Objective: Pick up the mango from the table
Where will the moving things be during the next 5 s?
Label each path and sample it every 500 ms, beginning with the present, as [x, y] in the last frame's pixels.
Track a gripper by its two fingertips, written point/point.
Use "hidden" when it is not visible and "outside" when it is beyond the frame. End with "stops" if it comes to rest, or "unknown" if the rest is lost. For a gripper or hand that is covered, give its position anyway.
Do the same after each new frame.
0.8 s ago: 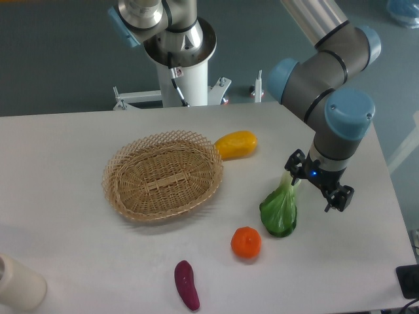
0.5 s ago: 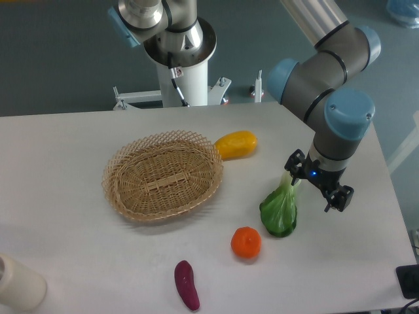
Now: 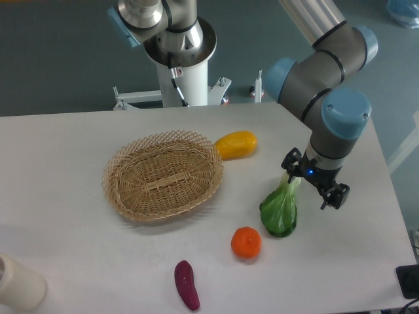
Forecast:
yellow mango: [236, 145] [236, 145] [236, 145] [236, 145] [236, 145] [236, 145] [236, 145] [243, 148] [253, 154] [272, 166] [286, 174]
gripper: [322, 207]/[292, 183] [308, 198]/[280, 176] [281, 172]/[260, 147] [257, 160]/[239, 134] [246, 154]/[230, 128] [241, 155]/[226, 129] [240, 157]/[225, 132] [242, 152]/[233, 137] [261, 159]/[251, 144] [284, 171]/[272, 157] [299, 185]/[284, 171]

